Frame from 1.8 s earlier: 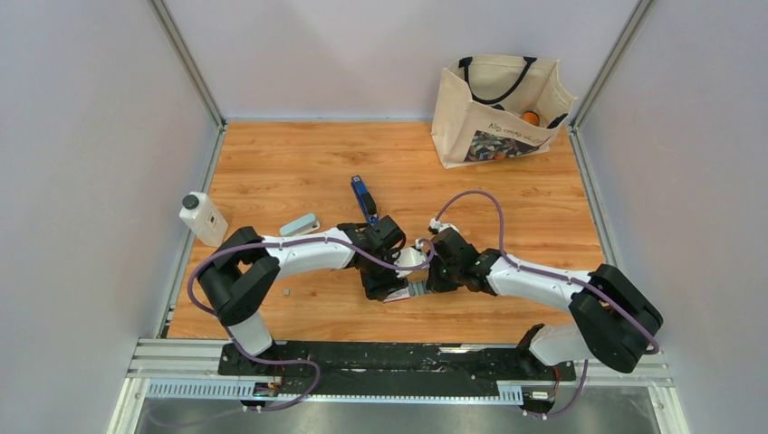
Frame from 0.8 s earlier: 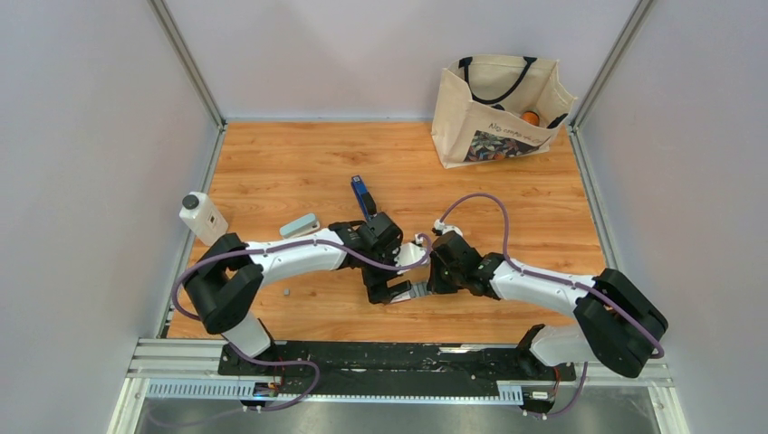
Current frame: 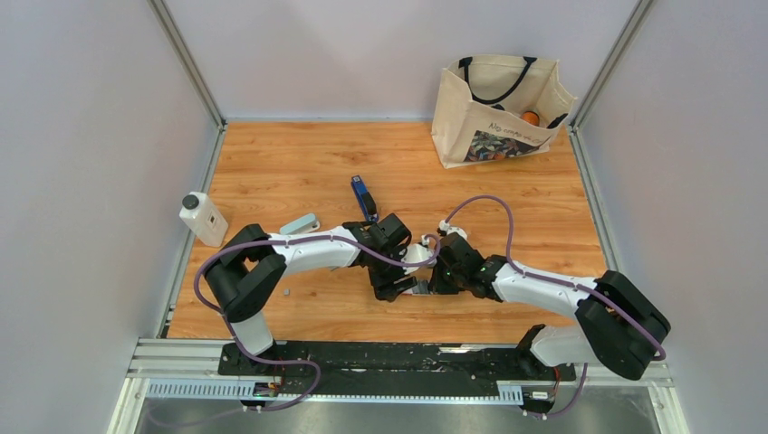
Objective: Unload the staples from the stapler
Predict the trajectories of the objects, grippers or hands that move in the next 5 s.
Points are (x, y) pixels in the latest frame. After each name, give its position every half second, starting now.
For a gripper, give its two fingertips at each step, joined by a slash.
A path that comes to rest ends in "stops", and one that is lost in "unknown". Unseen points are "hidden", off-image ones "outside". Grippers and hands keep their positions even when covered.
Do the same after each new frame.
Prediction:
robot's left gripper: (389, 280)/(393, 300) (386, 277)/(392, 302) (378, 265)/(386, 287) (366, 248)/(377, 269) (365, 252)/(375, 272) (366, 253)/(376, 274) (378, 274)/(384, 296) (381, 280)/(386, 306) (386, 278)/(390, 300) (383, 275)/(387, 301) (345, 241)/(356, 265)
robot's right gripper: (429, 288)/(429, 288) (428, 288)/(433, 288) (422, 281)/(430, 280) (410, 293)/(419, 291) (414, 292)/(415, 291) (412, 288)/(417, 287) (423, 279)/(432, 277) stops

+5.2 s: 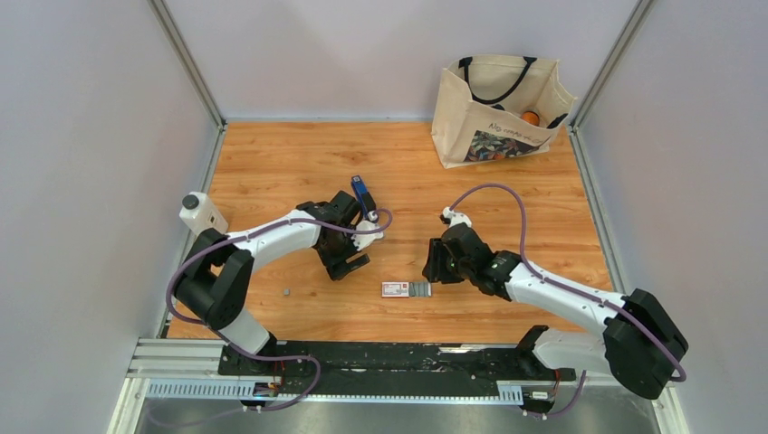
small silver staple strip: hidden hidden hidden (384, 212) (398, 201) (401, 192) stops
small silver staple strip: hidden hidden hidden (384, 215) (397, 207) (400, 199) stops
robot's left gripper: (330, 255)/(341, 277) (332, 263)/(338, 275) (338, 268)/(339, 270) (373, 232)/(374, 234) (401, 200)/(402, 200) (402, 190)/(402, 190) stops
robot's right gripper: (424, 272)/(436, 272) (426, 271)/(434, 271) (427, 271)/(434, 270) (421, 254)/(430, 253) (399, 223)/(407, 221) (394, 212)/(400, 210) (399, 199)/(404, 197) (395, 196)/(399, 195) (394, 199)/(397, 198) stops

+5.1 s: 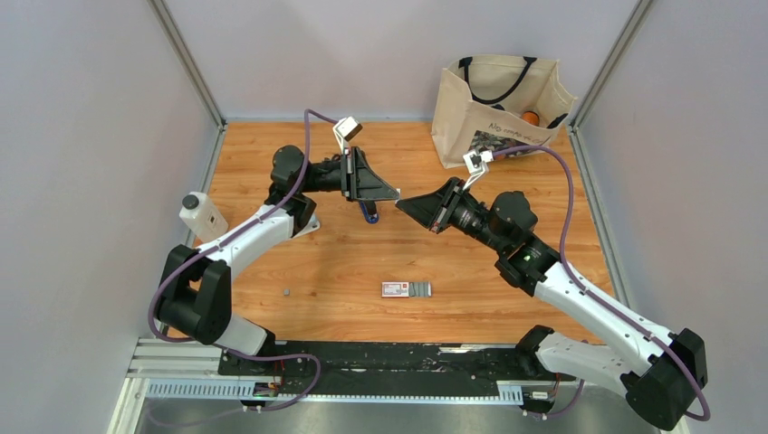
small silver staple strip: (400, 193) (402, 203) (419, 263) (426, 289) stops
small silver staple strip: (398, 199) (402, 209) (372, 254) (359, 273) hidden hidden hidden (361, 282) (373, 315) (383, 343) (383, 343)
robot's left gripper: (400, 194)/(399, 193) (395, 195)/(395, 194) (364, 222)/(377, 234) (356, 241)/(368, 258) (352, 266)/(362, 287) (352, 267)/(359, 281) (361, 270)/(364, 276) (363, 274)/(363, 274) (379, 243)/(379, 243) (365, 281)/(366, 289) (344, 249)/(348, 254)
robot's right gripper: (399, 202)/(399, 202) (403, 210)/(404, 210) (422, 271)/(422, 271) (423, 276)/(423, 276) (429, 260)/(434, 260) (439, 260)/(443, 260) (437, 258)/(441, 259) (438, 258)/(440, 259) (437, 257)/(441, 257) (426, 267)/(439, 267) (390, 323)/(404, 314)

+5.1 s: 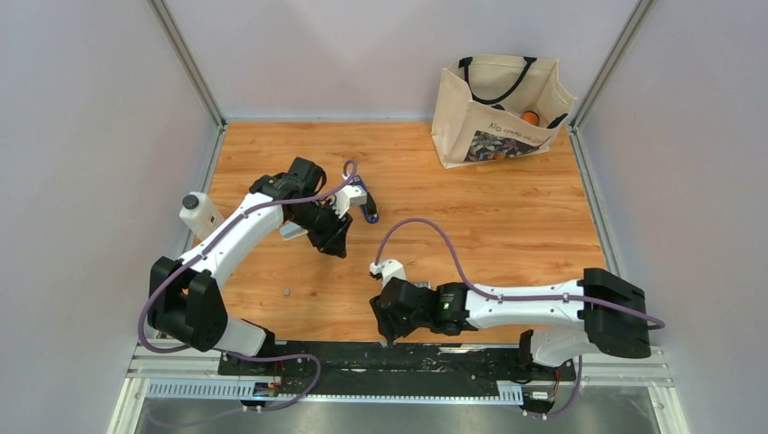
small silver staple strip: (383, 343) hidden hidden hidden hidden hidden (419, 285) (419, 287) (419, 289) (419, 288) hidden
robot's left gripper: (342, 249)/(346, 255) (338, 253)/(343, 261) (336, 253)/(342, 262) (335, 254)/(341, 263) (340, 256)/(346, 264) (352, 258)/(356, 267) (356, 259)/(360, 268) (356, 261)/(359, 270) (355, 262)/(359, 271) (355, 262)/(358, 271) (362, 270)/(365, 280)
robot's right gripper: (381, 330)/(395, 320) (371, 342)/(384, 331) (377, 345)/(387, 336) (379, 344)/(385, 339) (383, 304)/(386, 303) (415, 279)/(417, 279) (419, 277)/(421, 279) (422, 289)/(424, 292) (420, 285)/(423, 291) (422, 274)/(427, 281) (423, 284)/(429, 284)

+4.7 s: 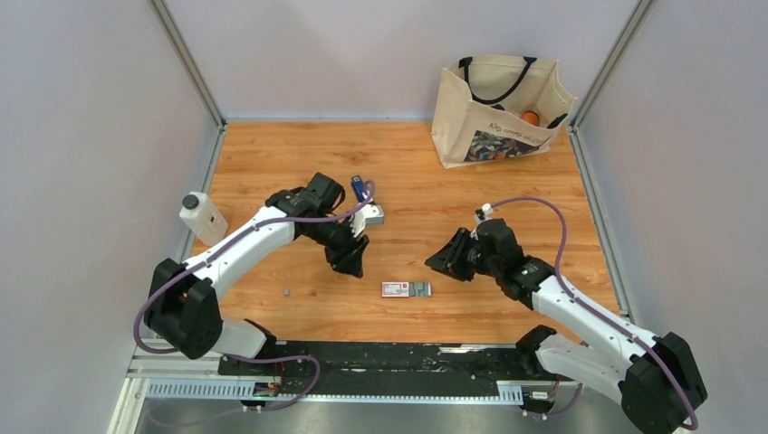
robot's right gripper: (426, 263)/(431, 266) (410, 288)/(418, 286) (409, 285)/(417, 282) (408, 294)/(417, 291) (408, 294)/(415, 292) (410, 293)/(414, 291) (410, 292)/(413, 291) (413, 292)/(417, 291) (416, 295)/(416, 295) stops

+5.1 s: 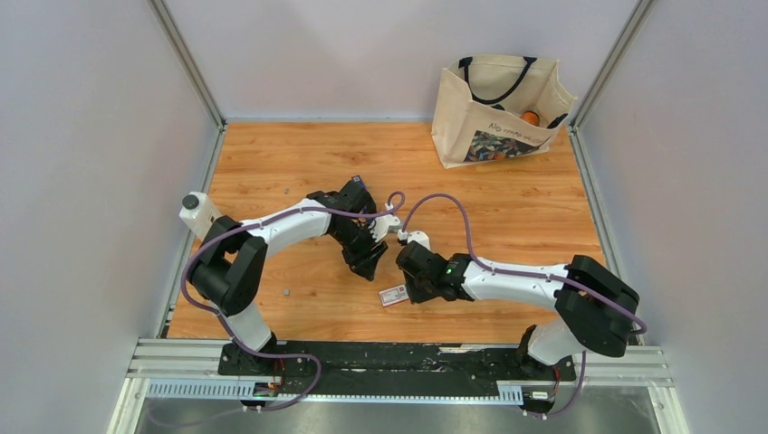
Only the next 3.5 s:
white and red staple box with tray: (404, 293) (404, 293) (404, 293) (404, 293) (400, 294) (394, 297) (389, 300) (388, 300)
robot's left gripper: (369, 270)/(373, 279) (366, 274)/(369, 284) (366, 281)/(368, 293) (369, 285)/(371, 298) stops
robot's right gripper: (411, 294)/(411, 294) (419, 271)/(420, 271) (430, 278)/(435, 279) (425, 281)/(428, 282) (424, 282)/(426, 283) (412, 289)/(413, 289) (401, 294)/(403, 295) (405, 291)/(413, 294)

